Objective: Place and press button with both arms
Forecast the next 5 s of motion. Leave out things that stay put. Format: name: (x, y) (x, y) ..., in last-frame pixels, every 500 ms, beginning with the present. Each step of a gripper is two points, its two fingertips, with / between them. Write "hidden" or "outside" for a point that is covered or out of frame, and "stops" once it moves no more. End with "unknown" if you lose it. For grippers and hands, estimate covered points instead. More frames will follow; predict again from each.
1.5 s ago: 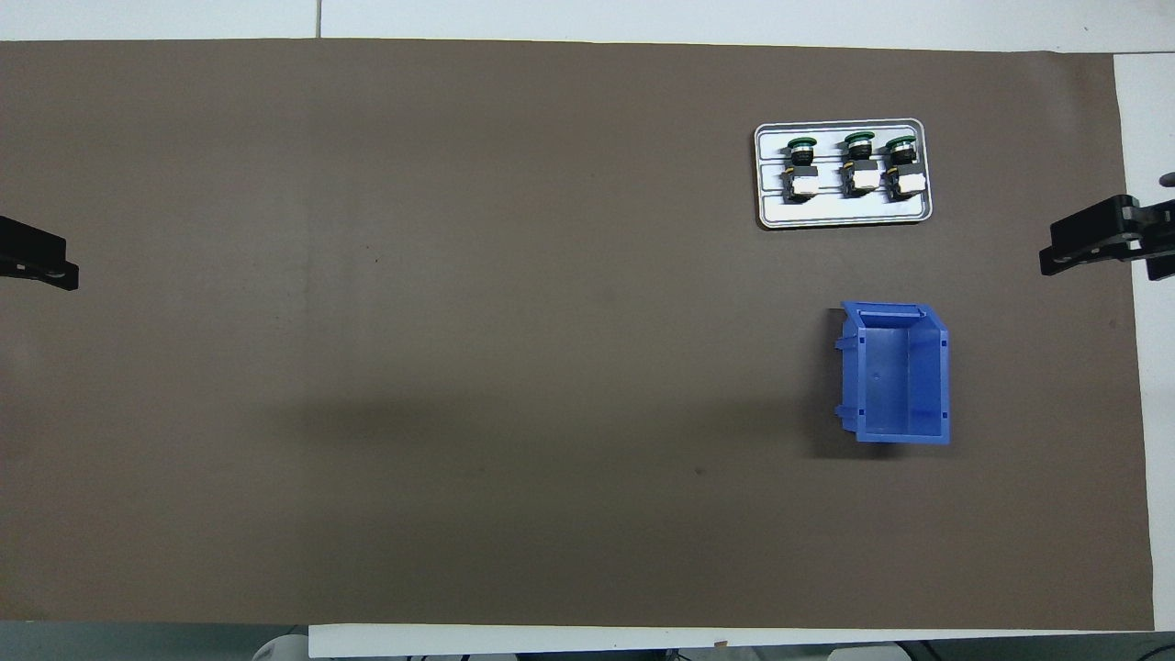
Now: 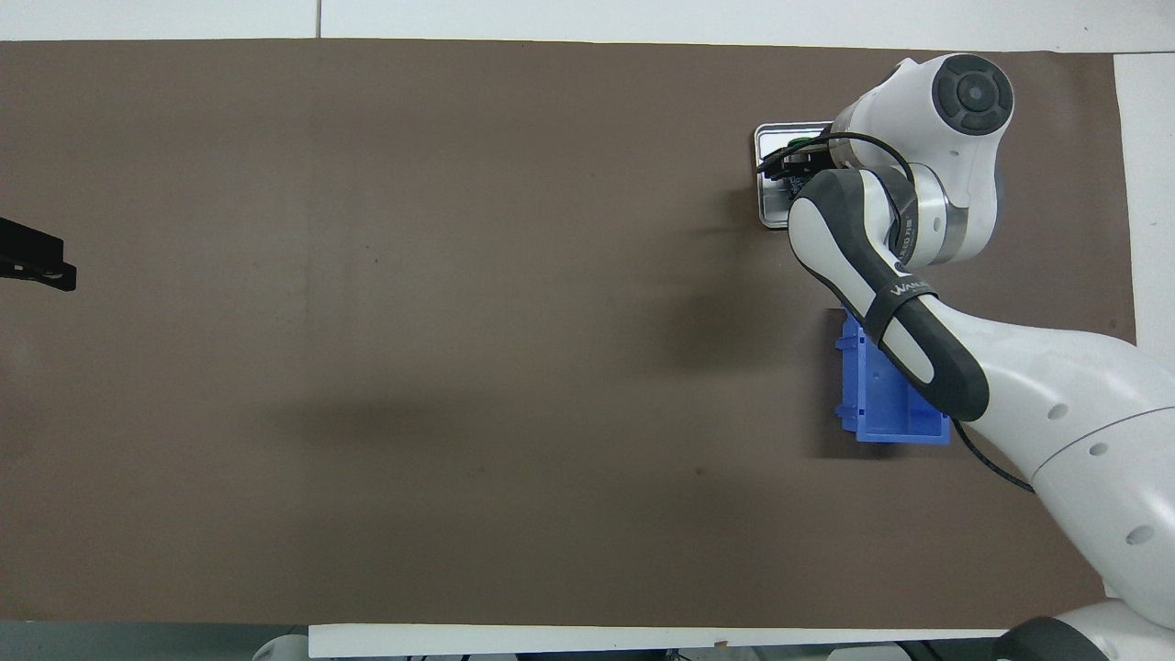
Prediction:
green push button: (801, 169) hidden hidden hidden hidden hidden hidden hidden (531, 340) stops
robot's left gripper: (60, 278)/outside (60, 278)/outside (60, 278)/outside (60, 278)/outside (60, 278)/outside (60, 279)/outside (60, 279)/outside (60, 279)/outside (61, 279)/outside (68, 282)/outside (95, 284)/outside
robot's right gripper: (832, 170)/(774, 174) (822, 179)/(779, 183) (827, 173)/(799, 175) (746, 226)/(714, 217) (618, 297)/(596, 274) (535, 345)/(530, 317) (521, 350)/(520, 322) (529, 345)/(528, 280) (765, 254)/(731, 178) (1072, 247)/(992, 182) (1168, 271)/(1065, 246)

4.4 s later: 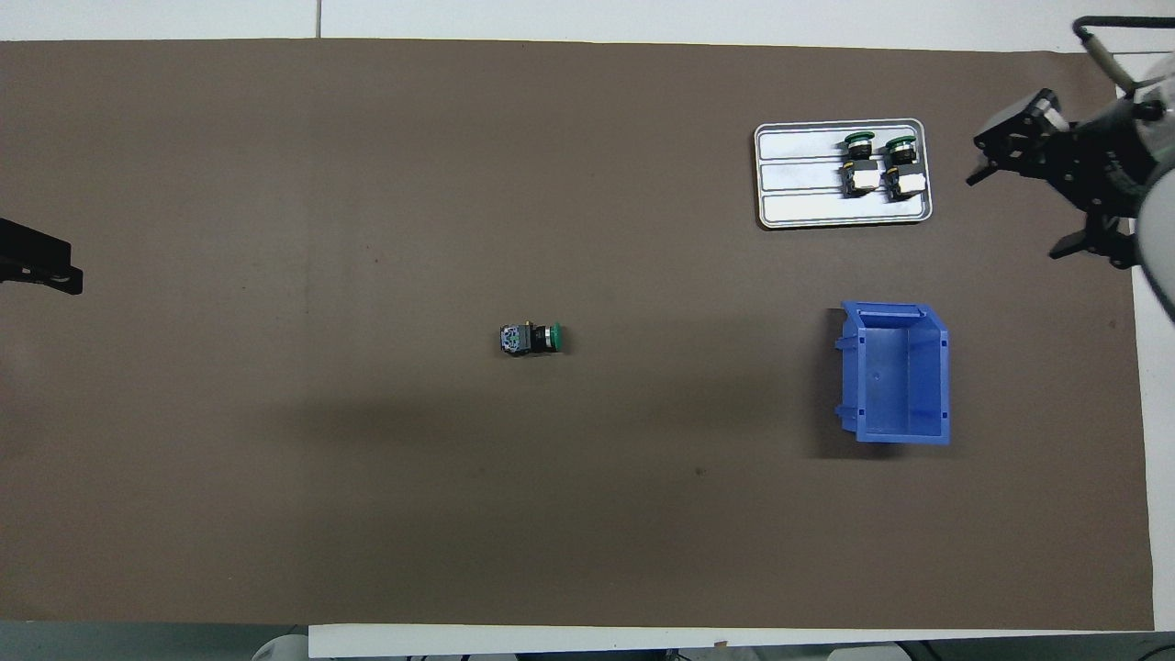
robot's left gripper: (66, 282)/outside (87, 284)/outside (210, 279)/(119, 324) (317, 272)/(256, 340) (437, 276)/(413, 348) (497, 291)/(495, 357) (539, 307)/(542, 371) (543, 313)/(548, 373) (546, 327)/(549, 360) (548, 332)/(550, 354) (541, 313)/(542, 336)
robot's right gripper: (1046, 245)/(971, 179) (1172, 267)/(1069, 238) (1145, 281)/(1045, 270) stops

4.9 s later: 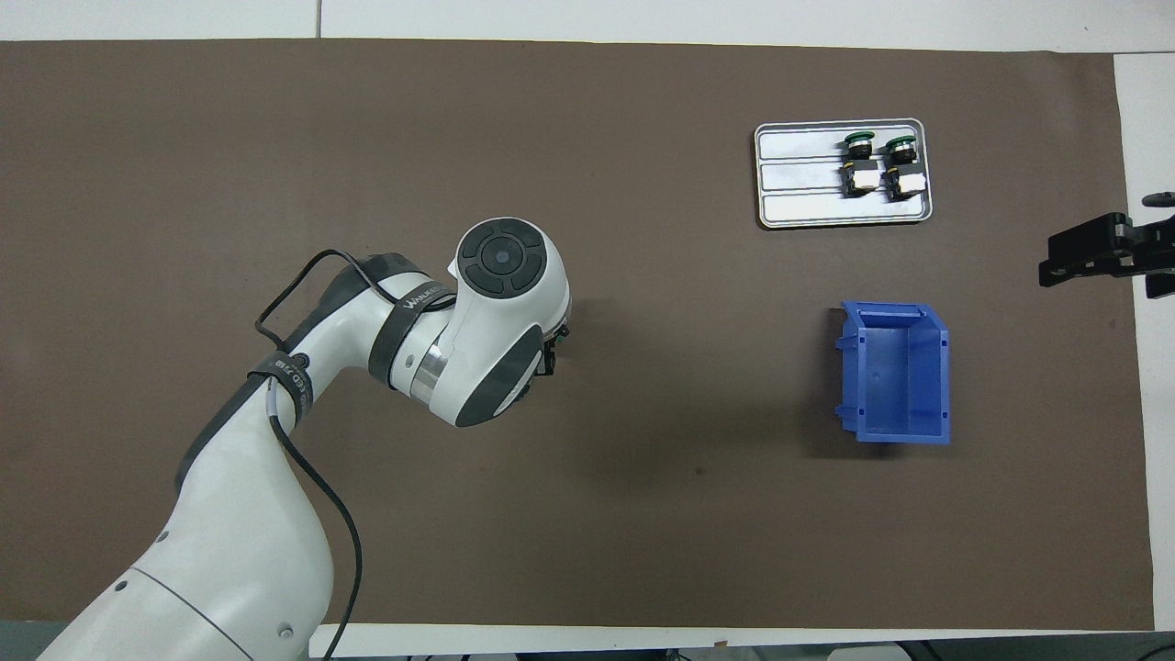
green push button: hidden (520, 316) (528, 311) (524, 317) (519, 324) (517, 324) (516, 330) (509, 339) (508, 345) (514, 348) (520, 351)
robot's left gripper: (544, 318)/(545, 341) (525, 305)/(526, 329) (532, 298)/(533, 321) (532, 299)/(529, 323) (520, 304)/(519, 329) (518, 311)/(519, 335) (522, 318)/(524, 342) (509, 323)/(512, 346) (514, 330)/(518, 353) (515, 328)/(520, 351) (524, 333)/(529, 356)

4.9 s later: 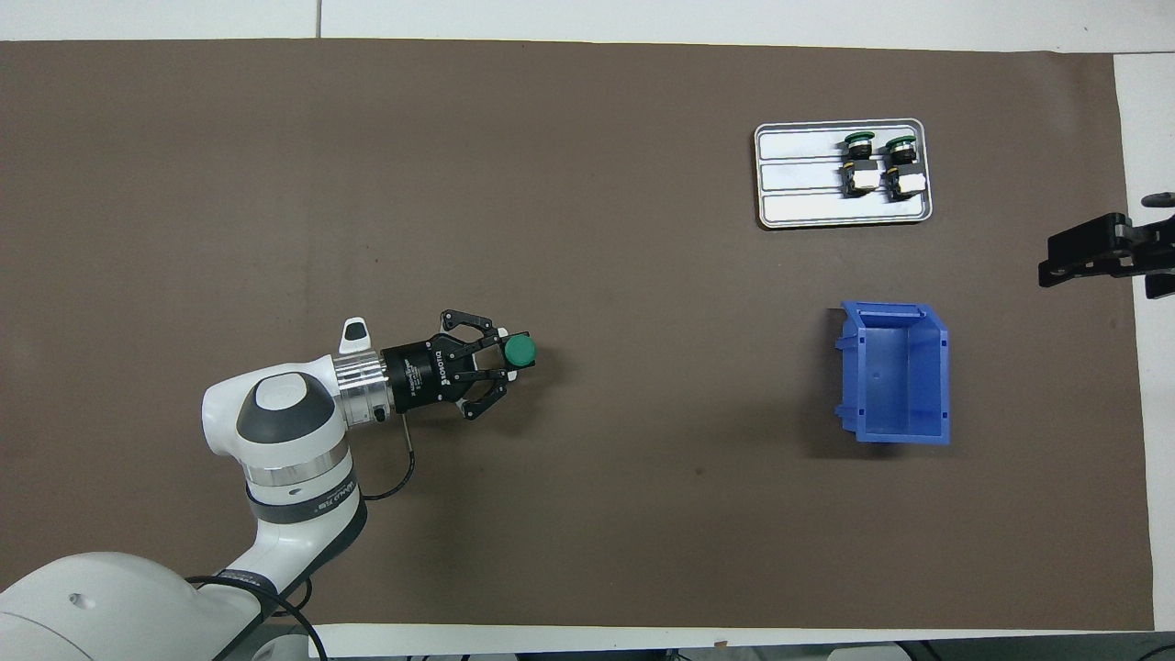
robot's left gripper: (522, 332)/(527, 355) (527, 336)/(531, 359) (528, 338)/(533, 361) (527, 336)/(532, 362) (520, 330)/(528, 364) (506, 313)/(520, 369) (499, 305)/(516, 371) (505, 307)/(523, 374) (490, 297)/(511, 365) stops

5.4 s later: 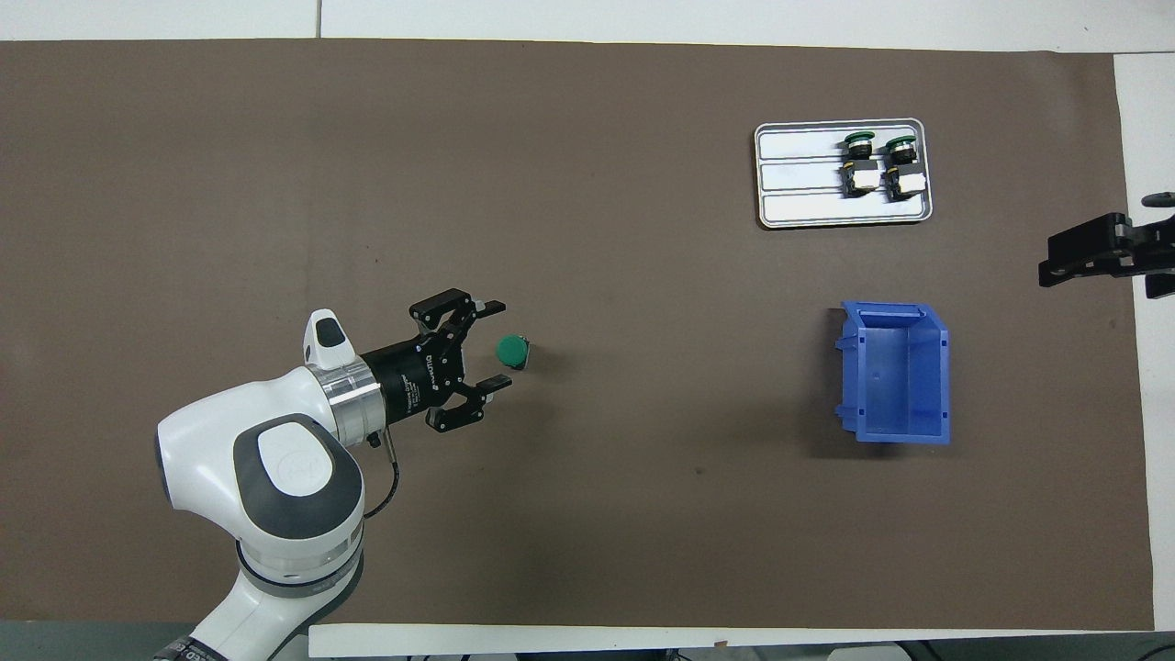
robot's left gripper: (497, 303)/(504, 371) (477, 303)/(469, 374) (467, 308)/(432, 368) (479, 318)/(419, 357) (500, 331)/(460, 345) (500, 337)/(499, 338) (507, 341)/(505, 341) (507, 344)/(506, 345) (507, 343)/(506, 344) (509, 347)/(507, 347) (503, 323)/(487, 328)

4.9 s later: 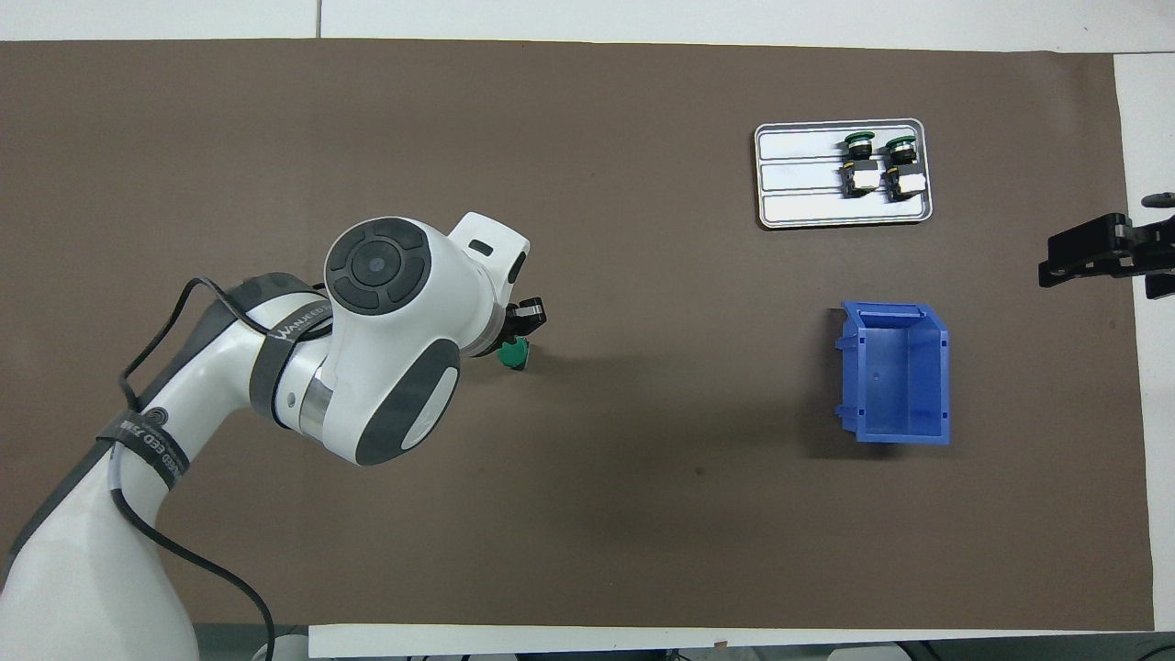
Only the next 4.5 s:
robot's left gripper: (509, 335)/(499, 338) (454, 290)/(402, 313) (315, 274)/(240, 298) (178, 275)/(93, 292) (113, 279)/(17, 295) (112, 293)/(15, 307) (93, 291)/outside (86, 286)/outside (78, 287)/outside (51, 288)/outside
robot's right gripper: (1147, 287)/(1047, 276) (1147, 287)/(1047, 276) (1145, 299)/(1044, 290) (917, 288)/(819, 287) (594, 313)/(512, 298) (530, 342)/(458, 333) (538, 353)/(471, 346) (537, 351)/(489, 346) (535, 337)/(510, 334) (740, 286)/(710, 287)

